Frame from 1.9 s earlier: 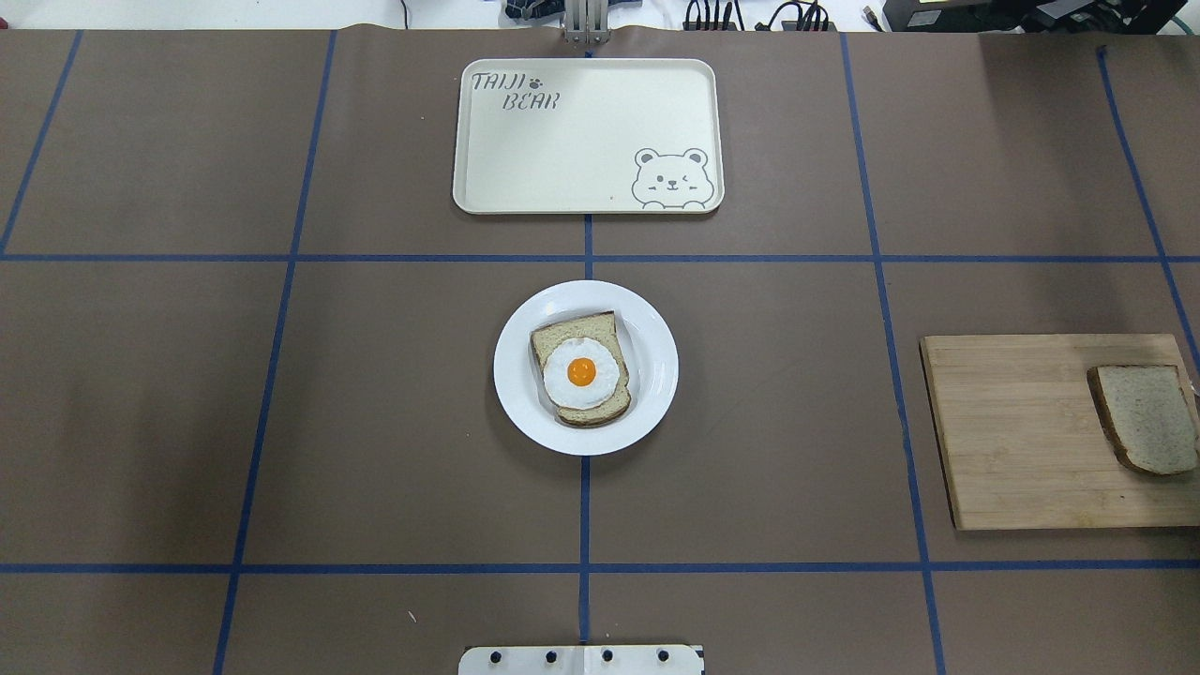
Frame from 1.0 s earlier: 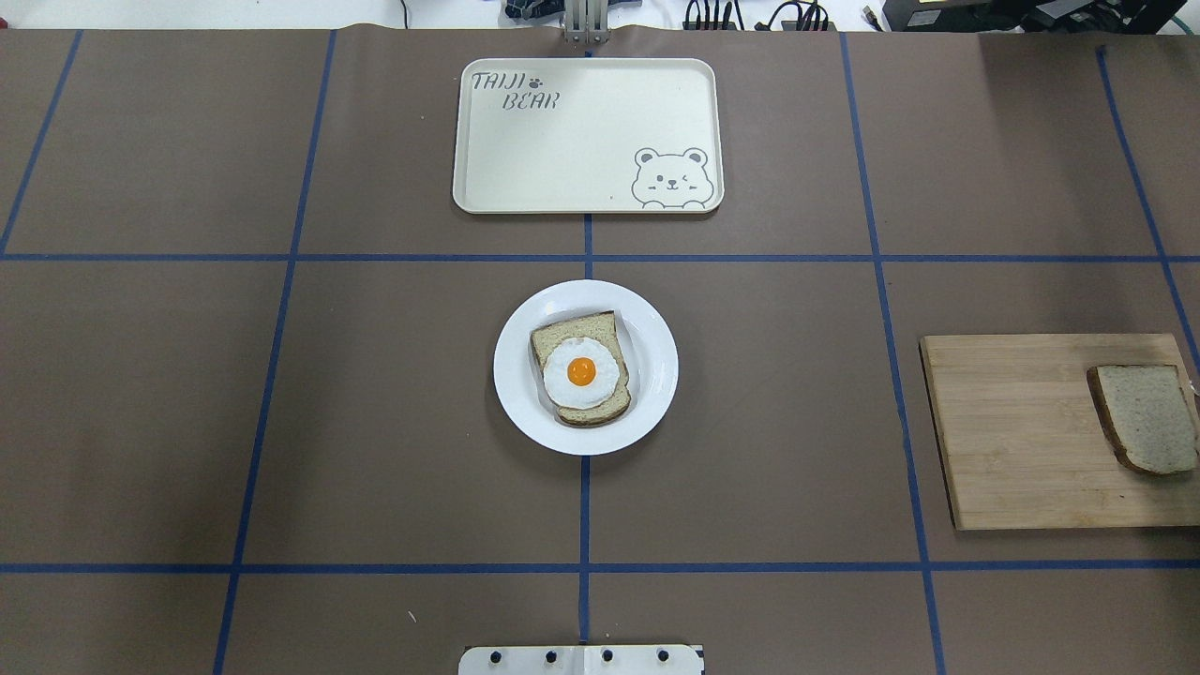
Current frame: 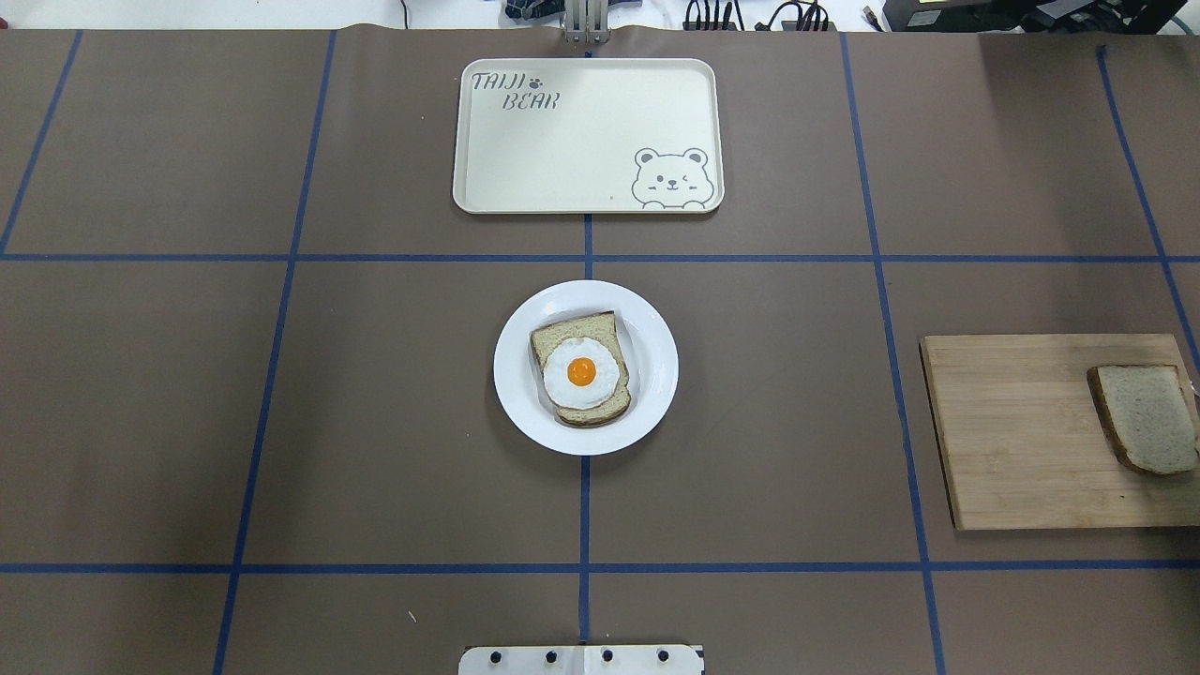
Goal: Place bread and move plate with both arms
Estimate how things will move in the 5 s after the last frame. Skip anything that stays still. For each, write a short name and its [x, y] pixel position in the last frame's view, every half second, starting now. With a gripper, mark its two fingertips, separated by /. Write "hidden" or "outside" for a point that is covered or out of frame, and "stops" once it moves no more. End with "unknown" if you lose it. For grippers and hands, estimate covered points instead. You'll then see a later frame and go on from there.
robot's right gripper: outside [1183, 347]/outside [1163, 360]/outside [1156, 369]/outside [1155, 373]/outside [1148, 375]/[1198, 370] [1152, 377]/[1172, 374] stops

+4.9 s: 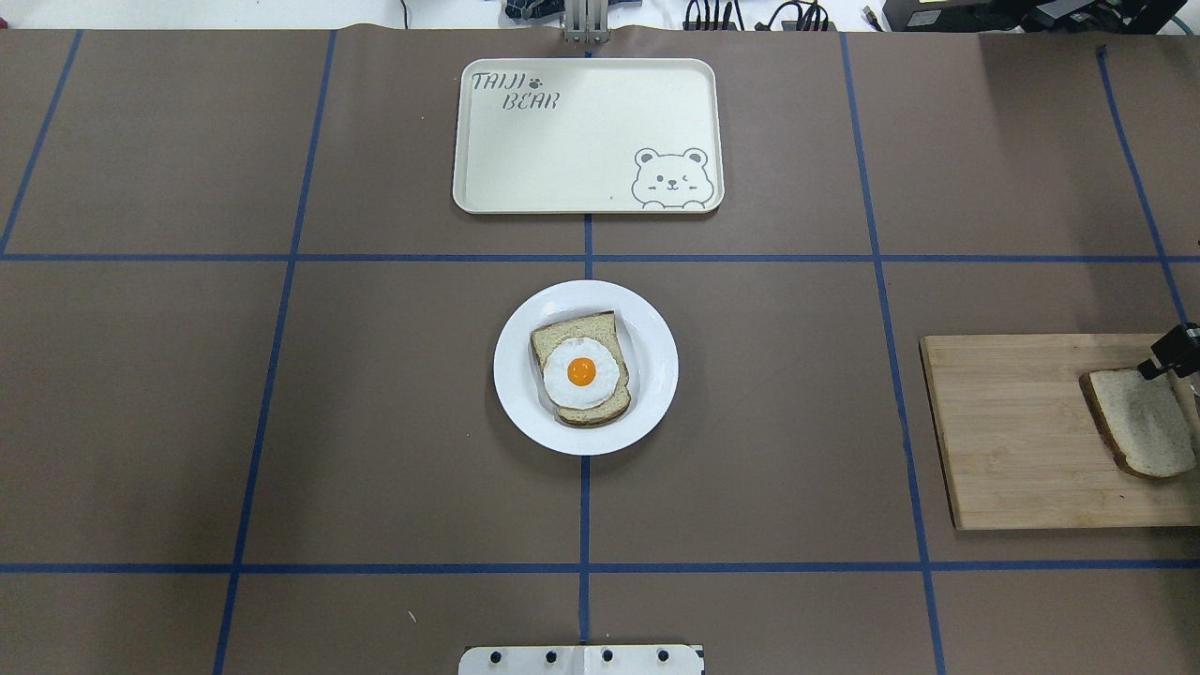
plain bread slice: [1140, 422] [1134, 420] [1126, 416] [1079, 372] [1032, 328] [985, 284] [792, 309] [715, 329] [637, 342] [587, 357] [584, 370]
robot's right gripper: [1145, 373]/[1176, 371] [1155, 374]/[1161, 374] [1151, 366]/[1153, 366] [1155, 344]/[1156, 344] [1135, 311]/[1136, 311] [1051, 233]/[1052, 234] [843, 253]/[844, 253] [706, 277]/[708, 278] [635, 280]/[637, 281] [613, 303]/[615, 303] [609, 320]/[610, 320]

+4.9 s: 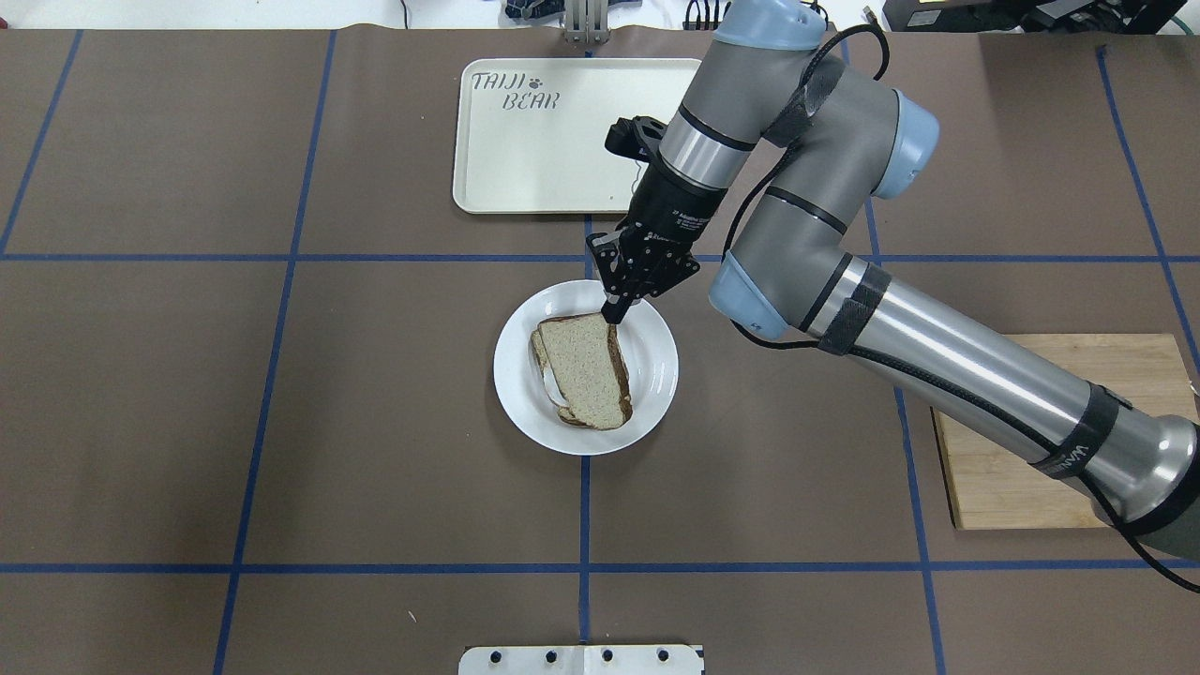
robot's left gripper: outside outside outside outside outside outside outside outside outside outside [69, 232]/[134, 207]
robot's right gripper: [610, 317]/[612, 317] [604, 325]/[606, 325] [599, 329]/[601, 329] [591, 325]/[593, 325] [596, 326]/[598, 326] [593, 320]/[594, 320] [603, 310]/[604, 310] [611, 307]/[615, 307] [601, 299]/[634, 299] [683, 261]/[746, 265] [828, 211]/[890, 218]

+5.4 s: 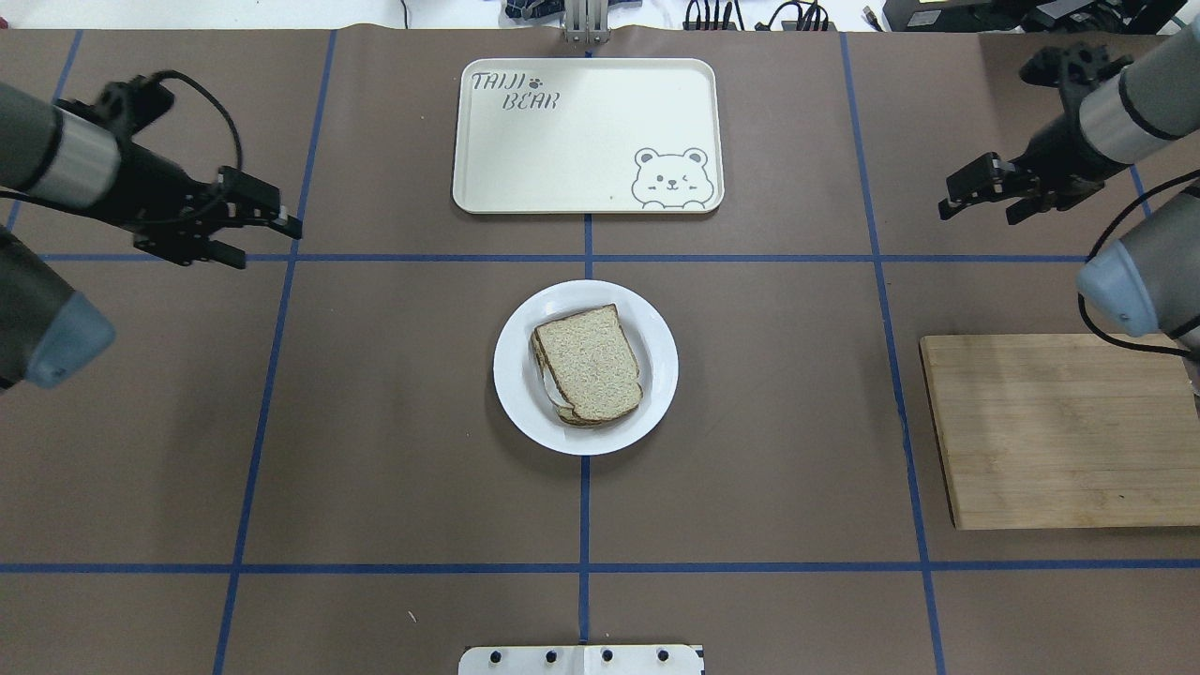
plain bread slice: [589, 362] [589, 362] [589, 362] [589, 362] [589, 362] [589, 362] [595, 359] [602, 359] [622, 320] [623, 249] [613, 168]
round white plate: [585, 367] [585, 367] [585, 367] [585, 367] [585, 367] [585, 367] [591, 365] [596, 364] [614, 326] [614, 258] [602, 179]
bread slice with fried egg: [581, 367] [581, 367] [581, 367] [581, 367] [581, 367] [581, 367] [587, 366] [593, 366] [611, 328] [612, 262] [601, 186]
robot's left gripper: [258, 267]/[312, 239] [416, 345]/[453, 315] [465, 383]/[494, 356] [487, 390]/[510, 368] [500, 396]/[519, 378] [509, 398]/[526, 383] [521, 400]/[536, 387] [533, 398]/[534, 397] [551, 374]/[553, 372] [579, 297]/[580, 294] [580, 226]/[581, 224]
robot's right gripper: [945, 213]/[1007, 217] [1032, 239]/[1095, 243] [1046, 248]/[1110, 250] [1049, 251]/[1113, 254] stops

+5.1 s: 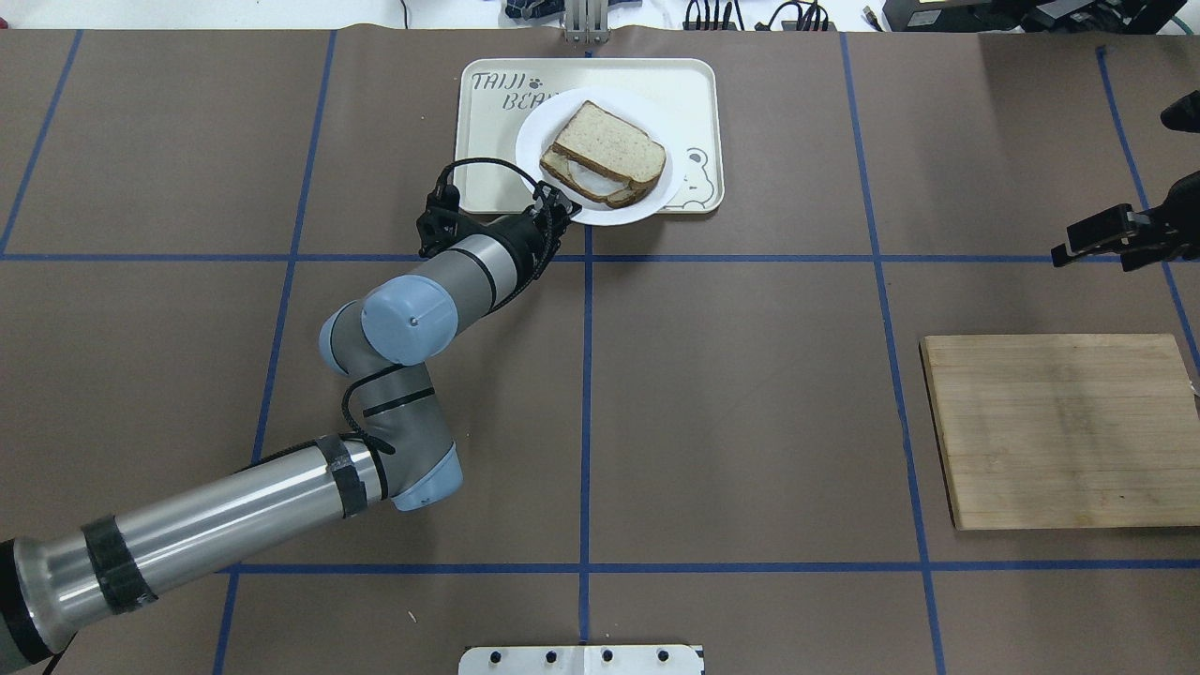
plain bread slice: [609, 144] [625, 107] [646, 114] stops
round white plate: [598, 156] [614, 120] [637, 125] [639, 135] stops
bread slice with fried egg: [598, 163] [614, 127] [635, 133] [639, 142] stops
robot's left gripper: [571, 210]/[572, 207] [592, 172]/[593, 169] [617, 173]/[617, 170] [618, 191]/[625, 168] [543, 223]/[563, 163] [365, 226]/[399, 181] [122, 144]/[191, 142] outside/[21, 113] outside/[24, 158] outside/[50, 190] outside/[57, 195]
robot's right gripper: [1056, 259]/[1121, 262] [1057, 261]/[1122, 264] [1062, 267]/[1127, 271] [1063, 268]/[1128, 272] [1062, 267]/[1127, 271] [1065, 266]/[1131, 270] [1086, 248]/[1155, 251] [1136, 240]/outside [1170, 285]/outside [1149, 298]/outside [1133, 293]/[1193, 291]

